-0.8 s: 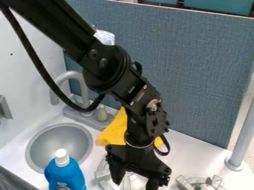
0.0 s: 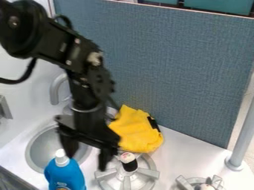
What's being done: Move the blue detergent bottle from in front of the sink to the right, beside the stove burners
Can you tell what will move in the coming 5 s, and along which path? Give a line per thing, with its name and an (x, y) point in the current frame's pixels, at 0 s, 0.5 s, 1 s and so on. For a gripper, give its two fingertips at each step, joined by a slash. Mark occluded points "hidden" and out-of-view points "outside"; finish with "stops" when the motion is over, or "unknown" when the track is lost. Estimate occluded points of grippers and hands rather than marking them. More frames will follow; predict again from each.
blue detergent bottle: (65, 177) (65, 177) (65, 177) (65, 177) (76, 170) (92, 166) (119, 180) (139, 188) (147, 188) stops
black robot gripper: (70, 157)/(102, 170) (43, 155)/(72, 167) (46, 155)/(74, 166) (50, 158)/(68, 166) (60, 152)/(75, 158) (76, 148)/(90, 155) (108, 168)/(124, 176) (131, 181)/(146, 189) (140, 183)/(156, 189) (134, 174)/(164, 186) (106, 137)/(137, 147)

